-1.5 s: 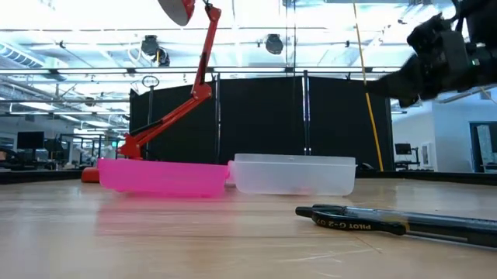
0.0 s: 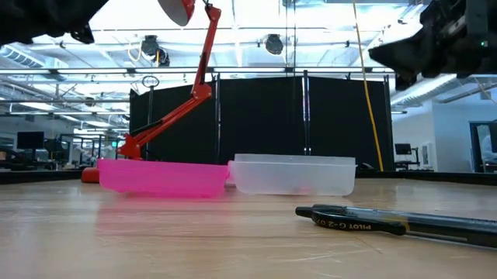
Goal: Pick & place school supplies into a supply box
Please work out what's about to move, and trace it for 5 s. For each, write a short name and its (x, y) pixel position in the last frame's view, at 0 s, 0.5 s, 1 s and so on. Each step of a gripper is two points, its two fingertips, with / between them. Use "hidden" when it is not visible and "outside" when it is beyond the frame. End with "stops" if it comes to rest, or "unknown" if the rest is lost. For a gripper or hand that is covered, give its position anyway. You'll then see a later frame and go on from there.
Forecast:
black Pilot pen: (412, 225) (412, 225) (412, 225) (412, 225) (412, 225) (412, 225) (422, 202) (412, 131) (290, 57) (286, 139) hidden
robot's left gripper: outside (105, 11)/(104, 11) (113, 35)/(112, 34) (111, 44)/(109, 42) (111, 43)/(109, 42) (111, 43)/(109, 42) (111, 44)/(109, 42) (112, 49)/(109, 48) stops
robot's right gripper: (367, 67)/(367, 67) (377, 59)/(377, 59) (358, 26)/(358, 26) (385, 10)/(385, 10) outside/(488, 51) outside outside (417, 91)/(418, 94) (278, 46)/(281, 48) (276, 146)/(279, 148) (279, 158)/(287, 163)

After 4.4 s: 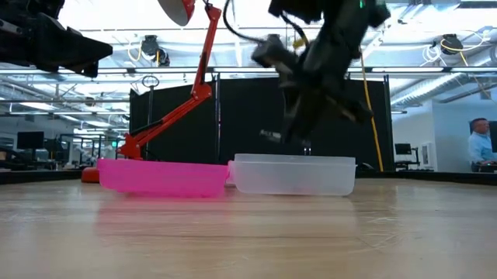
robot's left gripper: (111, 50)/(109, 49) (111, 50)/(109, 49) (111, 50)/(109, 49) (116, 35)/(114, 34) (126, 36)/(126, 36) (125, 36)/(125, 36) (121, 44)/(121, 44) (108, 23)/(108, 23) (109, 65)/(109, 65) (121, 77)/(121, 77) (123, 80)/(122, 80)
robot's right gripper: (276, 135)/(278, 137) (282, 160)/(288, 163) (273, 143)/(282, 149) outside/(305, 1) outside (396, 31)/(396, 31) (399, 49)/(399, 49) (408, 34)/(408, 34) (412, 55)/(411, 55) (391, 74)/(391, 74) (388, 74)/(388, 74)

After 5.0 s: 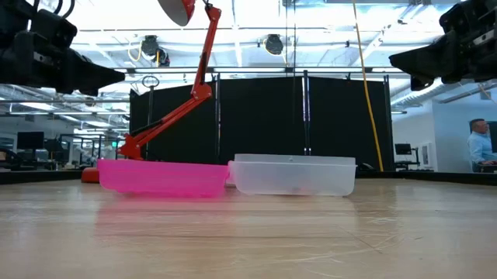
robot's left gripper: (123, 80)/(122, 80) (125, 68)/(124, 68) stops

